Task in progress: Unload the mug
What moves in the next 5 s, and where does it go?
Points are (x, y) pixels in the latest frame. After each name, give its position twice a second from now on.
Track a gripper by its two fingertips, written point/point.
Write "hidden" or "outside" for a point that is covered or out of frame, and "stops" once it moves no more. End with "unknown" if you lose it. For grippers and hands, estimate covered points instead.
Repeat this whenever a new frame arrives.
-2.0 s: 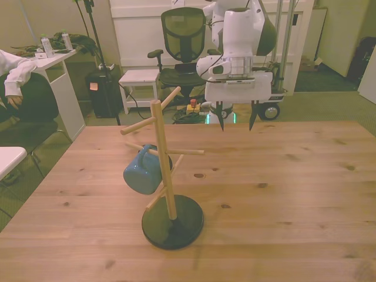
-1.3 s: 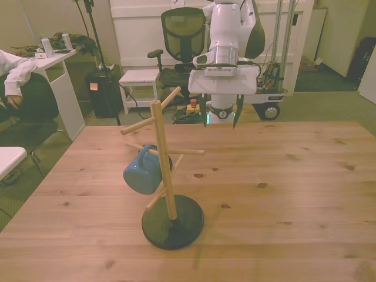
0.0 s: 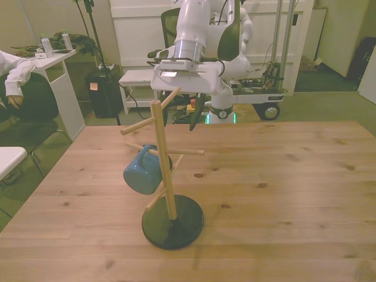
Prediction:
gripper: (168, 125)/(193, 129) (154, 128)/(178, 132) (136, 131)/(158, 138) (131, 134)/(155, 143) (126, 138)/(149, 149) (124, 140)/(148, 153) (126, 144)/(150, 159) (122, 148)/(148, 166) (124, 153)/(150, 170) (130, 155)/(152, 170) (136, 159)/(146, 166)

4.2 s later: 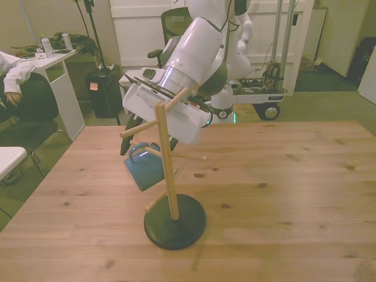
blue mug: (147, 166) (150, 166) (153, 166) (156, 164) (161, 155) (159, 149) (152, 144) (162, 142) (184, 142) (201, 142) (211, 143)
gripper: (125, 153)/(151, 171) (132, 156)/(150, 169) (138, 161)/(145, 165) (142, 162)/(142, 162) (147, 152)/(147, 152) (147, 147)/(147, 147) (139, 142)/(139, 142) (137, 139)/(137, 139) (157, 140)/(157, 140) (197, 143)/(197, 143) (208, 141)/(208, 141)

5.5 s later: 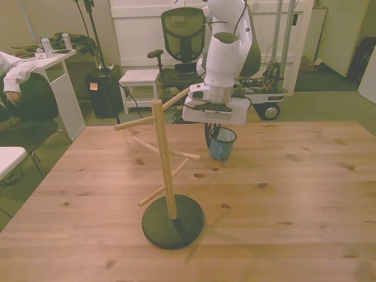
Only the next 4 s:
gripper: (210, 145)/(210, 145) (209, 152)/(209, 152) (209, 152)/(209, 152) (207, 153)/(211, 153) (202, 151)/(214, 152) (198, 147)/(219, 149) (199, 139)/(222, 141) (207, 122)/(231, 123) (222, 122)/(243, 122)

